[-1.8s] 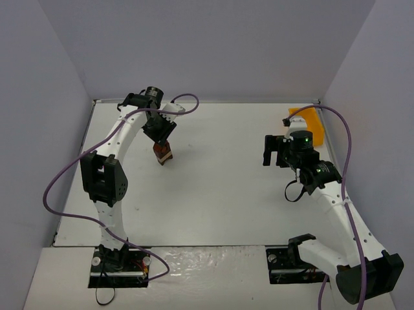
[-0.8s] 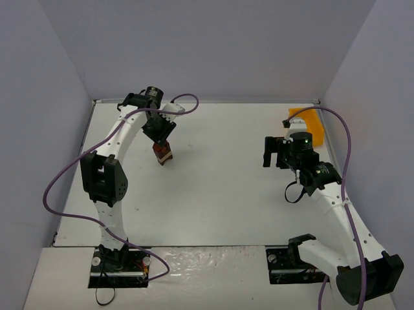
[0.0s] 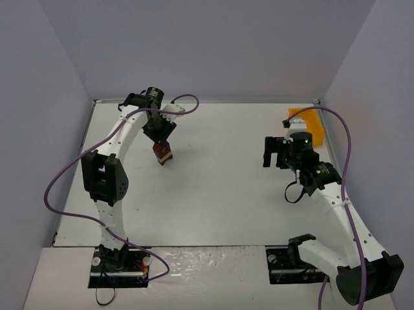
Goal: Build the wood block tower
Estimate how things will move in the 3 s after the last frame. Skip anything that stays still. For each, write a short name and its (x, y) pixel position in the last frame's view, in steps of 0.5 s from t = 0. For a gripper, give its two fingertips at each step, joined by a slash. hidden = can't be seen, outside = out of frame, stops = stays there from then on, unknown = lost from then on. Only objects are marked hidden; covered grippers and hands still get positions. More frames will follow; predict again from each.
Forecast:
robot's left gripper: (157, 143)/(162, 147) (157, 143)/(162, 147) (157, 142)/(163, 147) (153, 125)/(164, 133) (103, 108)/(132, 118) (77, 158)/(111, 161) (73, 175)/(106, 172)
robot's right gripper: (265, 156)/(290, 154) (264, 156)/(290, 154) (264, 155)/(290, 154) (265, 155)/(291, 154) (281, 133)/(312, 132) (307, 143)/(341, 145) (304, 154)/(338, 155)

